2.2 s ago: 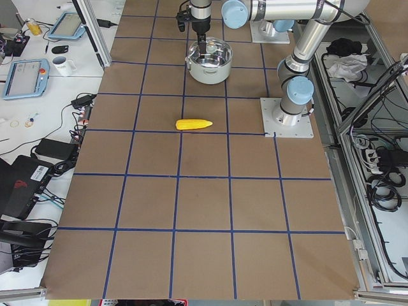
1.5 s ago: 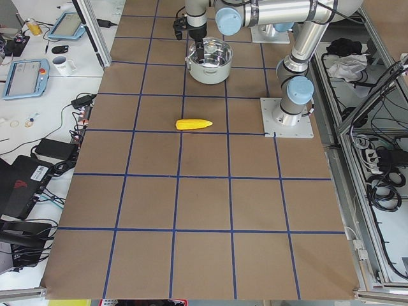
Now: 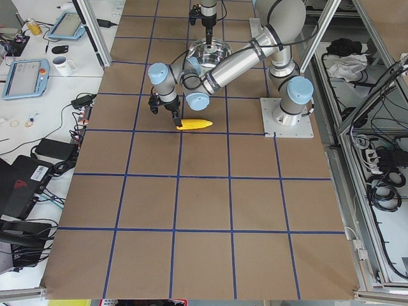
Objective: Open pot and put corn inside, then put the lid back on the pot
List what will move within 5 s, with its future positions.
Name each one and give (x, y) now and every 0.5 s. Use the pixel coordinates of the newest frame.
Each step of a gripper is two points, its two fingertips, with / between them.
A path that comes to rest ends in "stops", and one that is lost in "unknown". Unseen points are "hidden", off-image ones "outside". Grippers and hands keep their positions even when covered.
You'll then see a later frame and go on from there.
yellow corn cob: (194, 124) (194, 124) (194, 121) (194, 114) (193, 105) (188, 80) (186, 54) (193, 38) (200, 40) (206, 48) (209, 55)
glass pot lid: (210, 52) (210, 52) (210, 50) (209, 46) (207, 40) (202, 16) hidden hidden hidden hidden hidden
robot's left gripper: (181, 127)/(179, 113) (187, 131)/(185, 118) (187, 128)/(187, 121) (186, 122)/(187, 117) (186, 109)/(187, 104) (181, 83)/(181, 77) (178, 54)/(178, 48) (187, 38)/(187, 32) (197, 43)/(198, 38) (203, 53)/(203, 49) (202, 56)/(202, 51)
robot's right gripper: (209, 48)/(210, 37) (210, 50)/(211, 41) (210, 50)/(211, 42) (210, 49)/(211, 43) (207, 38)/(208, 33) (200, 8)/(201, 3) outside stops

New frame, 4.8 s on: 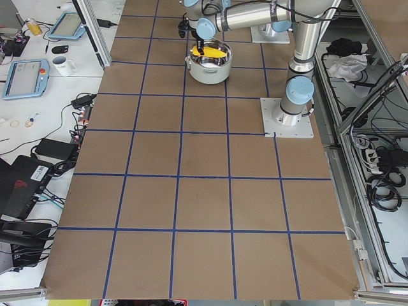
yellow corn cob: (209, 52) (209, 58) (210, 62) stops
glass pot lid: hidden hidden hidden hidden hidden (205, 32) (207, 40) (209, 46) (210, 49) (212, 52) (212, 52)
robot's left gripper: (202, 55)/(203, 50) (202, 57)/(202, 52) (203, 59)/(201, 47) (198, 55)/(197, 43) (190, 30)/(189, 17) (193, 19)/(194, 7) (196, 31)/(196, 20) (198, 44)/(197, 32) (194, 45)/(194, 33) stops
robot's right gripper: outside outside outside outside (202, 5)/outside (204, 24)/(205, 18) (207, 39)/(208, 33) (210, 46)/(212, 40) (211, 49)/(212, 43) stops

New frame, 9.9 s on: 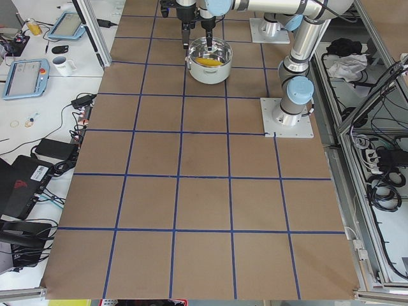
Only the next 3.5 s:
robot's right gripper: (209, 50)/(209, 39) (209, 49)/(210, 43) (210, 49)/(210, 43) (209, 49)/(210, 43) (209, 49)/(209, 39) (205, 34)/(205, 23) (201, 4)/outside outside

